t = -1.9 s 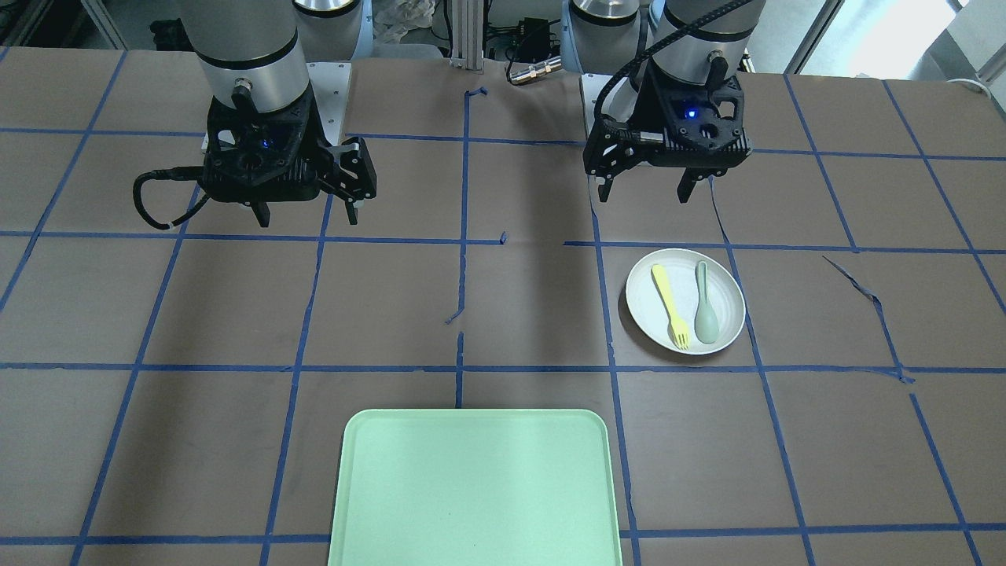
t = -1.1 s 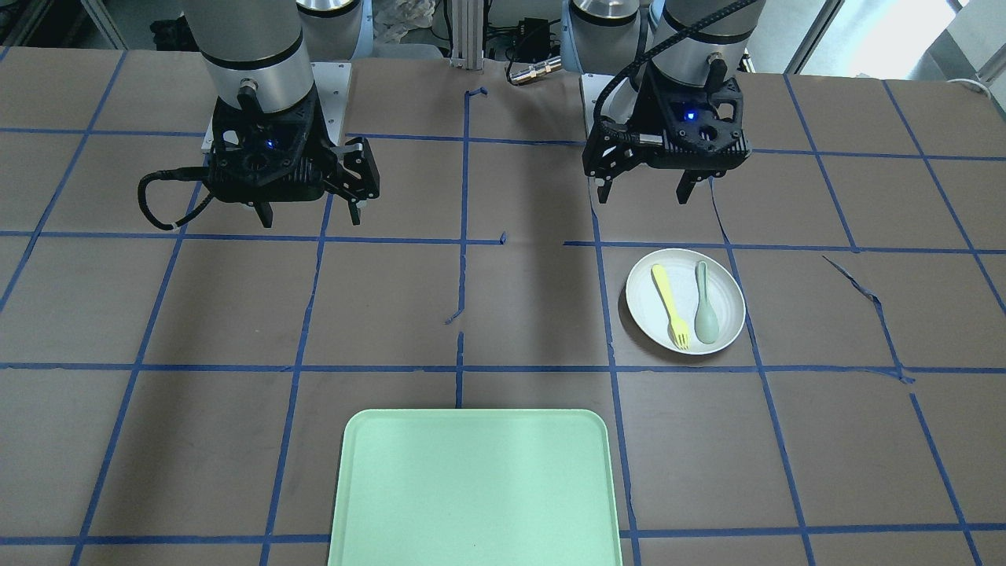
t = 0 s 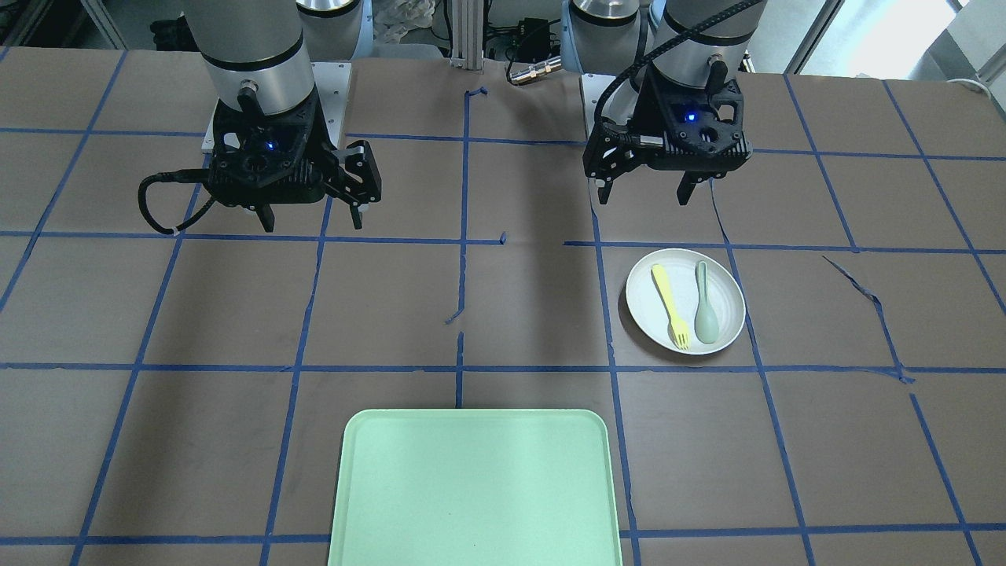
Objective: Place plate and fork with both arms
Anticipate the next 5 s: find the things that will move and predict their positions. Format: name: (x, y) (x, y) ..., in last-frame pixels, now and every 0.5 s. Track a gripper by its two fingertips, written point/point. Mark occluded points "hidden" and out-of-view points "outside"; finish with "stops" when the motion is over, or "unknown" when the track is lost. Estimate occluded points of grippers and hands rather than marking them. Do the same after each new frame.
white round plate: (685, 300) (685, 300) (685, 300) (685, 300) (685, 300) (671, 320) (651, 347) (626, 377) (572, 423) (518, 468) (479, 500)
yellow plastic fork: (670, 305) (670, 305) (670, 305) (670, 305) (670, 305) (656, 325) (636, 352) (612, 382) (560, 429) (507, 475) (470, 508)
pale green spoon: (704, 303) (704, 303) (704, 303) (704, 303) (704, 303) (689, 323) (669, 350) (643, 379) (592, 425) (540, 472) (503, 505)
robot's left gripper: (677, 201)/(605, 200) (683, 210)/(612, 209) (768, 259)/(707, 258) (777, 287)/(725, 286) (747, 294)/(719, 294) (734, 298)/(728, 298) (730, 318)/(728, 318) (684, 374)/(682, 373) (592, 458)/(590, 458) (549, 494)/(546, 494) (576, 496)/(543, 497)

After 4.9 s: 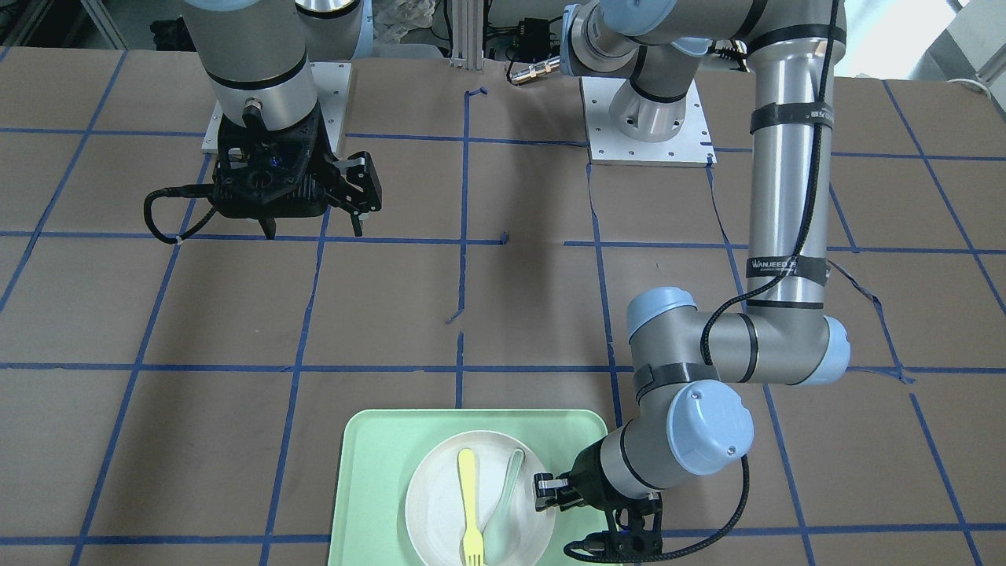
yellow plastic fork: (470, 508) (470, 508) (470, 508) (470, 508) (470, 508) (470, 508) (471, 508) (471, 509) (470, 510) (466, 513) (438, 513)
robot's left gripper: (557, 502)/(537, 502) (656, 444)/(593, 449) (701, 301)/(629, 308) (676, 212)/(607, 220) (667, 206)/(598, 213) stops
robot's right gripper: (356, 231)/(277, 233) (356, 231)/(276, 233) (356, 231)/(276, 233) (358, 231)/(279, 234) (387, 317)/(307, 321) (478, 471)/(406, 470) (493, 485)/(432, 487) (480, 482)/(444, 484) (479, 481)/(452, 483) (473, 481)/(458, 483) (429, 490)/(413, 492)

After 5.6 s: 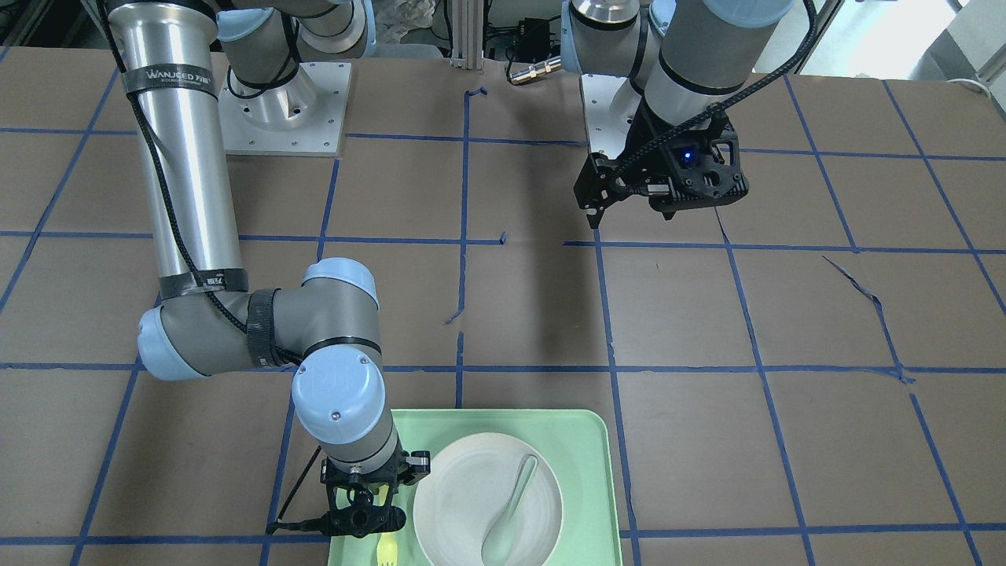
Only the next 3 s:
robot's left gripper: (661, 215)/(594, 223) (660, 215)/(593, 223) (661, 214)/(594, 222) (661, 214)/(594, 221) (660, 215)/(593, 223) (659, 269)/(592, 277) (659, 224)/(590, 231)
robot's right gripper: (394, 486)/(379, 488) (384, 467)/(339, 471) (337, 337)/(255, 340) (321, 236)/(239, 236) (323, 221)/(244, 221) stops

